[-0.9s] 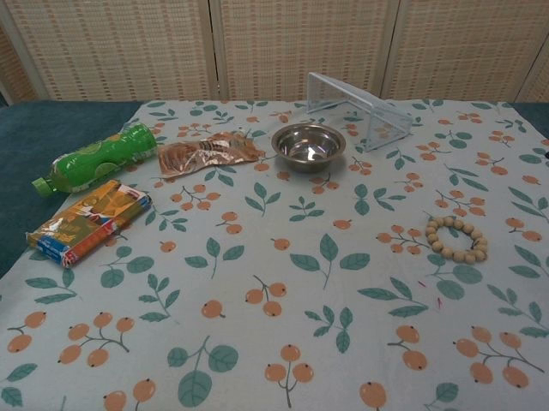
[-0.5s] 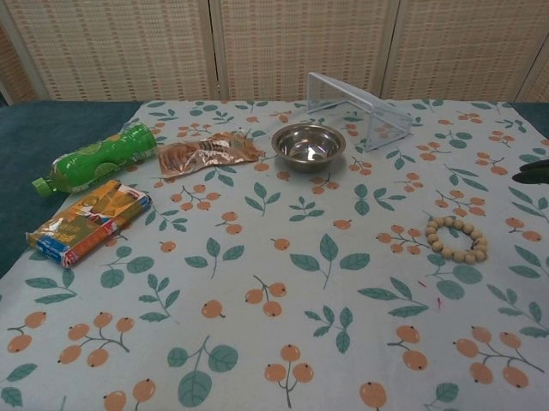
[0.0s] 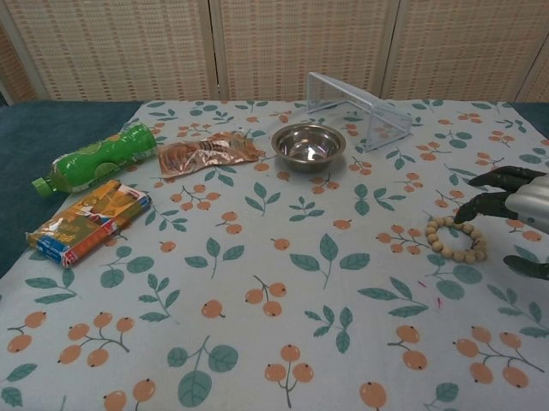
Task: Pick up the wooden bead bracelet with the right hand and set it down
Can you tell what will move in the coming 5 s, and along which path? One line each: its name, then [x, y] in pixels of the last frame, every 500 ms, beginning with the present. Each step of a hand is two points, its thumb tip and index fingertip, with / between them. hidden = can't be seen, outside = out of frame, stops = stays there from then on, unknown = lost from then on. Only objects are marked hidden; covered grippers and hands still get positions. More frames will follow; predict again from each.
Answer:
wooden bead bracelet: [456, 240] [456, 240] [459, 242] [456, 238] [448, 227] [432, 180] [406, 195] [395, 194] [382, 204] [369, 216] [365, 223]
right robot hand: [504, 259]/[456, 221] [495, 269]/[463, 247] [487, 268]/[468, 251] [473, 256]/[464, 245] [461, 224]/[454, 237] [450, 172]/[435, 180] [431, 183]/[411, 183] [429, 163]/[396, 182] [419, 161]/[387, 194] [404, 183]/[378, 206] [396, 197]/[375, 214]

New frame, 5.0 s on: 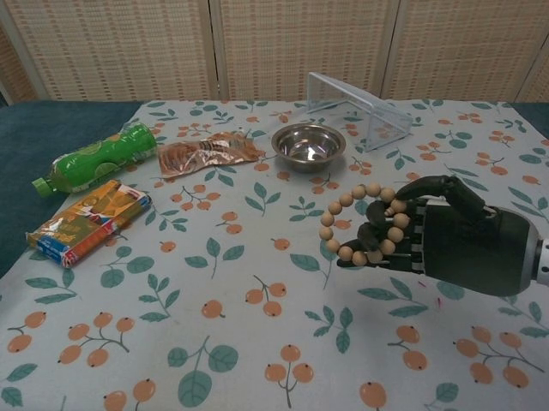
wooden bead bracelet: [365, 223] [365, 220] [365, 224] [364, 226] [369, 228] [379, 229] [388, 220] [394, 208] [406, 190] [421, 242] [422, 244]
right robot hand: [396, 197]/[375, 214] [412, 208]/[346, 199] [401, 177]/[343, 206] [401, 199]/[353, 212] [399, 205]/[361, 213] [402, 204]/[381, 217] [413, 197]/[395, 206] [421, 188]/[396, 199] [441, 187]/[405, 200] [443, 234]/[419, 236] [457, 218]/[436, 217]

